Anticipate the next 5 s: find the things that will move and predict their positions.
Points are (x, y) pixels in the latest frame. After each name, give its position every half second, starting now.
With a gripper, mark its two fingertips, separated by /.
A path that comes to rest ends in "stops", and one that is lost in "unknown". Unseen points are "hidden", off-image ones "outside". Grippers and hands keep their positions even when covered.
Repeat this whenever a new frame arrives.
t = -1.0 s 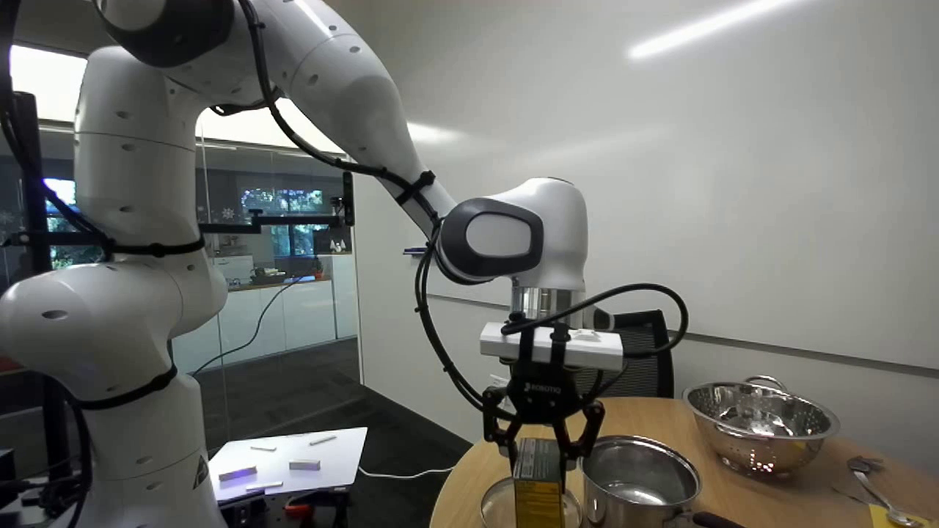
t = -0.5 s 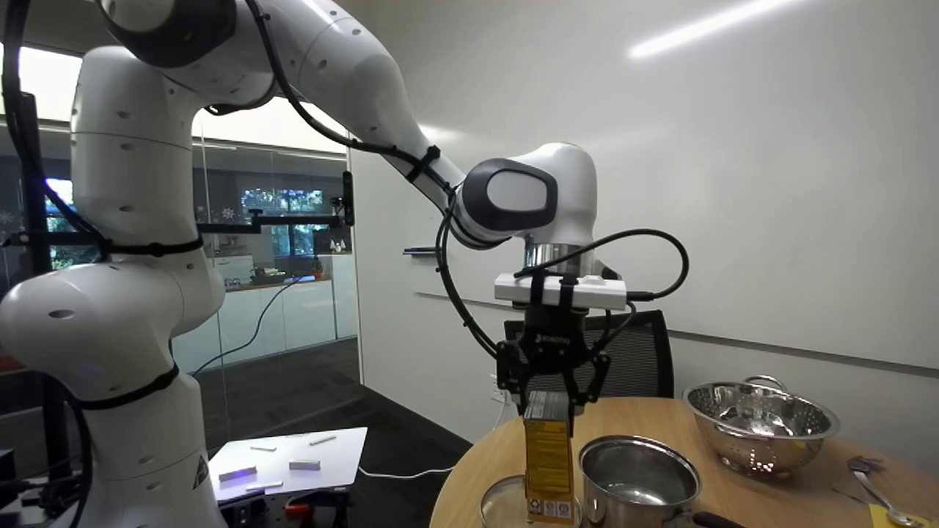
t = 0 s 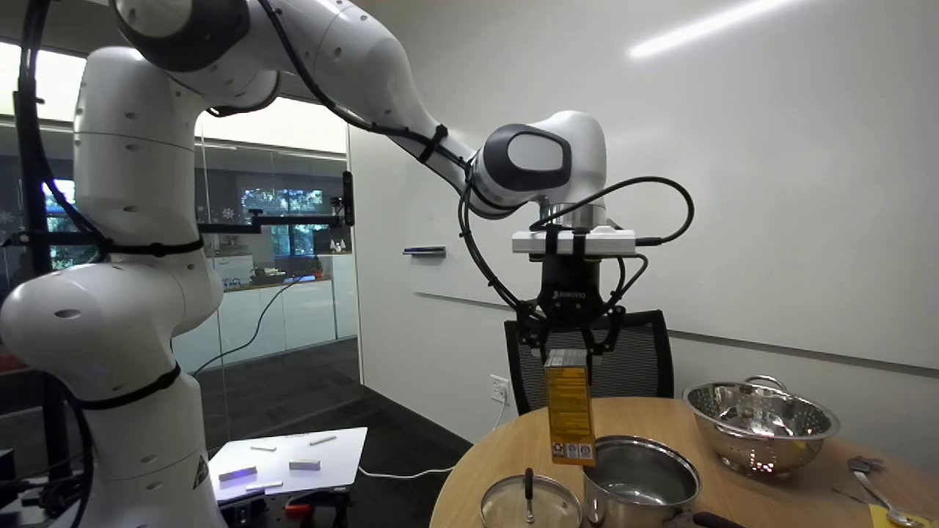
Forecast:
orange baking soda box: (569, 408) (597, 402) (634, 405) (654, 392) (673, 379) (690, 372) (690, 365) (680, 360) (666, 370) (663, 399) (653, 427)
gripper: (588, 383)/(550, 379) (612, 375)/(574, 373) (641, 378)/(602, 380) (639, 358)/(607, 366) (660, 344)/(635, 356) (672, 351)/(650, 363) (672, 348)/(654, 359) (657, 341)/(642, 348) (648, 352)/(631, 360) (642, 388)/(619, 398) (650, 387)/(623, 398)

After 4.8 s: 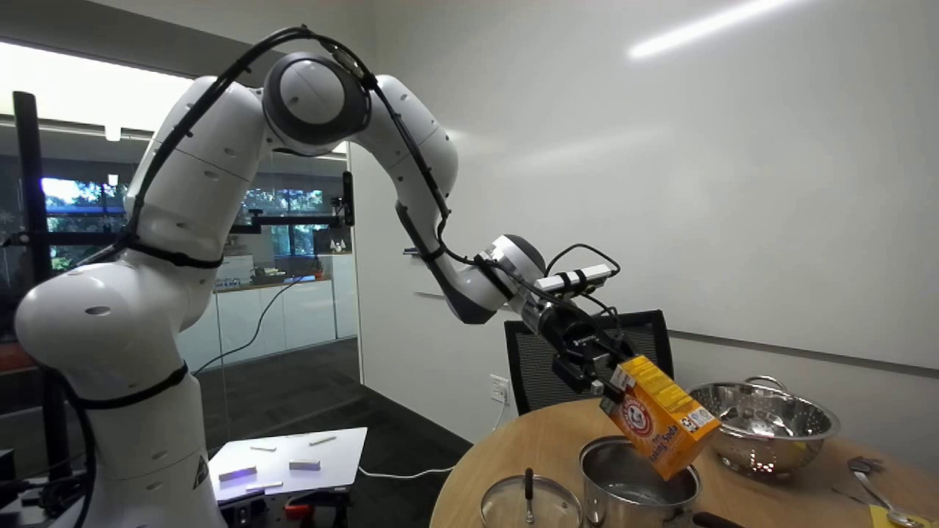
orange baking soda box: (660, 417) (641, 443) (622, 470) (603, 493) (586, 506) (570, 519) (566, 527) stops
gripper: (648, 390)/(622, 401) (641, 404)/(609, 413) (636, 440)/(597, 444) (609, 468)/(571, 465) (597, 482)/(560, 475) (589, 506)/(553, 496) (584, 526)/(548, 515) (588, 527)/(550, 516) (600, 525)/(534, 507) (614, 498)/(546, 485) (616, 409)/(552, 403)

